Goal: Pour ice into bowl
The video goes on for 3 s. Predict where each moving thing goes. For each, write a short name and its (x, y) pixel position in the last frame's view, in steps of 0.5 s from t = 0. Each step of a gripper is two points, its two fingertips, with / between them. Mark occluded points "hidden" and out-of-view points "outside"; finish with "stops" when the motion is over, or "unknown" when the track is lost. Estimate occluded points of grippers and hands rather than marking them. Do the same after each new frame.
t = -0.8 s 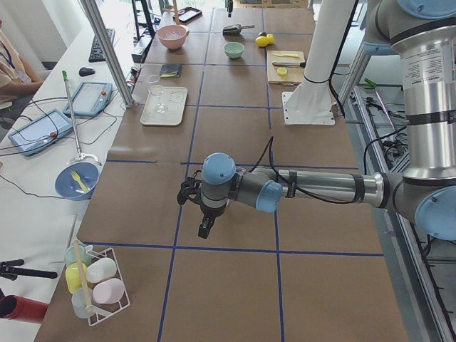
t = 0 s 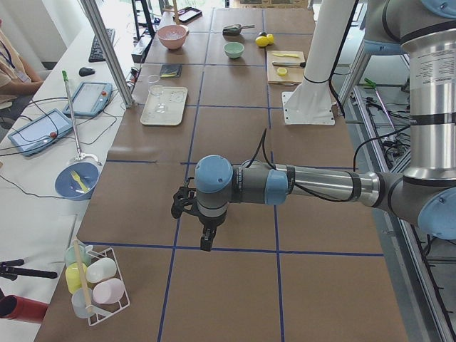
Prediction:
robot's left gripper: (208, 246)/(216, 220) (209, 243)/(215, 217) (212, 252)/(217, 226) (216, 253)/(221, 227) (215, 258)/(220, 231) (221, 261)/(225, 234) (227, 259)/(231, 233)

